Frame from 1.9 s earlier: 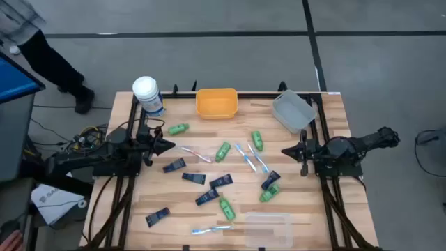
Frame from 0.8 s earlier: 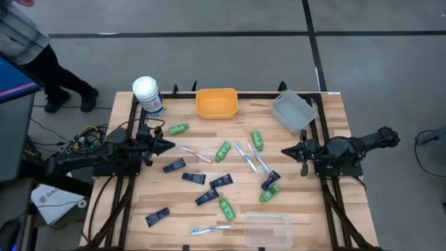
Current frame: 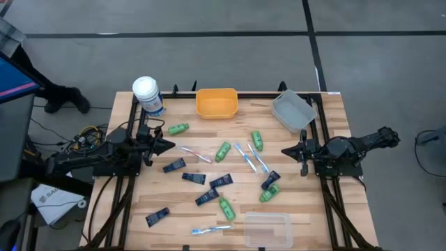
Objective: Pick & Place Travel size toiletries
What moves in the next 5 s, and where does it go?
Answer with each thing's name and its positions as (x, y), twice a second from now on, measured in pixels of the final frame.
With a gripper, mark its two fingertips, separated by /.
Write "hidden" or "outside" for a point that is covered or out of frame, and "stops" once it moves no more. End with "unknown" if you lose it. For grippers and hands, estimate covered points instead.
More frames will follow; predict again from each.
small green bottle: (257, 141) (257, 141) (257, 141) (257, 141) (257, 141) (257, 141) (257, 141) (258, 140) (259, 140) (262, 128) (277, 110)
robot's right gripper: (281, 151)/(281, 151) (281, 148)/(281, 148) (282, 147)/(282, 147) (290, 131)/(290, 130) (271, 131)/(278, 124) (259, 143)/(268, 136) (254, 145)/(263, 139) (254, 145)/(262, 139) (256, 142)/(261, 139) (251, 134)/(256, 131) (279, 106)/(285, 103)

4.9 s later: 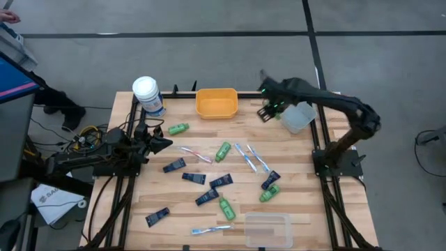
small green bottle: (272, 111) (298, 109) (292, 117) (284, 157) (275, 197) (268, 229) stops
robot's right gripper: (271, 112)/(276, 109) (295, 110)/(301, 108) (285, 120)/(290, 117) (267, 169)/(271, 166) (267, 225)/(269, 219) (272, 238)/(274, 232) (274, 238)/(276, 229) (271, 229)/(273, 219) (288, 199)/(285, 186) (277, 199)/(272, 185) (277, 199)/(272, 186)

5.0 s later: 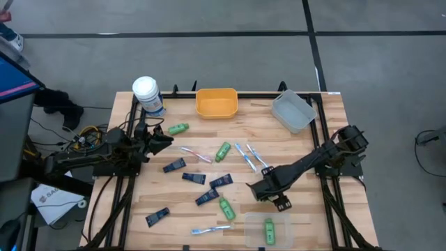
small green bottle: (270, 193) hidden hidden (264, 194) (270, 218) (284, 227) (281, 231) stops
robot's left gripper: (174, 139)/(172, 142) (174, 139)/(172, 142) (174, 139)/(172, 142) (173, 139)/(172, 142) (173, 138)/(171, 142) (173, 138)/(171, 141) (172, 138)/(170, 141) (172, 138)/(170, 141) (172, 137)/(170, 141) (179, 138)/(178, 142) (188, 133)/(190, 138)
robot's right gripper: (277, 199)/(272, 186) (276, 197)/(272, 186) (274, 195)/(272, 187) (269, 197)/(269, 189) (274, 228)/(278, 223) (283, 235)/(291, 233) (284, 239)/(292, 237) (280, 234)/(290, 233) (276, 230)/(285, 228) (252, 197)/(255, 194) (250, 178)/(251, 176)

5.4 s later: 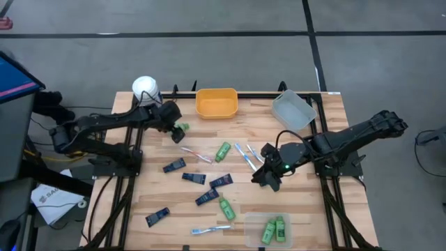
small green bottle: (178, 129) (178, 129) (179, 130) (184, 128) (192, 122) (196, 120) (198, 121) (198, 121) (199, 119) (200, 117) (213, 120)
robot's left gripper: (174, 124)/(181, 132) (174, 125)/(180, 134) (176, 132)/(181, 139) (181, 130)/(184, 134) (194, 123)/(195, 128) (198, 123)/(197, 128) (199, 125)/(198, 131) (200, 124)/(198, 130) (200, 123)/(198, 129) (200, 123)/(198, 129) (201, 126)/(197, 137)
robot's right gripper: (252, 181)/(253, 176) (251, 181)/(253, 175) (252, 181)/(253, 176) (248, 171)/(249, 167) (227, 135)/(230, 128) (207, 122)/(210, 114) (200, 117)/(203, 108) (200, 115)/(202, 106) (200, 114)/(201, 110) (201, 113)/(202, 109) (213, 109)/(214, 106)

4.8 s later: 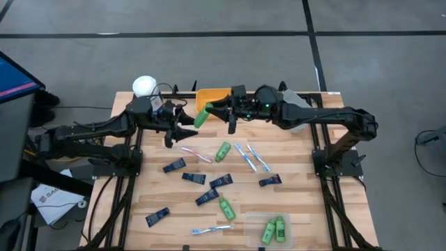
small green bottle: (203, 116) (230, 131) (256, 161) hidden hidden (262, 233) (260, 232) (255, 230) stops
robot's left gripper: (200, 124)/(198, 134) (197, 128)/(194, 138) (186, 125)/(181, 136) (185, 125)/(181, 136) (185, 125)/(181, 136) (185, 125)/(181, 136) (185, 125)/(181, 136) (185, 125)/(180, 136) (185, 125)/(180, 136) (190, 129)/(186, 140) (203, 135)/(207, 143)
robot's right gripper: (207, 106)/(207, 103) (232, 123)/(233, 120) (256, 167)/(257, 164) (264, 212)/(266, 209) (255, 224)/(257, 220) (254, 222)/(257, 219) (256, 218)/(260, 217) (251, 219)/(254, 218) (252, 216)/(259, 215) (248, 207)/(256, 204) (251, 177)/(258, 174)

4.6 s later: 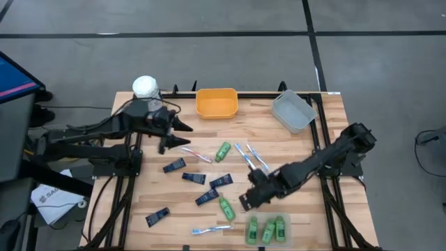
small green bottle: (223, 152) (223, 152) (223, 152) (222, 152) (222, 152) (222, 152) (223, 150) (224, 141) (217, 122) (214, 112) (215, 109)
robot's left gripper: (193, 130)/(192, 140) (204, 140)/(209, 148) (218, 148)/(223, 157) (215, 150)/(222, 158) (215, 152)/(222, 161) (214, 152)/(220, 160) (215, 156)/(217, 159) (218, 147)/(220, 150) (210, 124)/(212, 127) (210, 118)/(213, 122) (210, 115)/(212, 118)
robot's right gripper: (248, 201)/(255, 197) (254, 174)/(261, 170) (260, 168)/(267, 164) (262, 172)/(268, 168) (261, 171)/(267, 166) (260, 171)/(266, 167) (258, 167)/(264, 163) (247, 157)/(253, 149) (223, 127)/(230, 121) (222, 104)/(230, 101) (212, 107)/(220, 104)

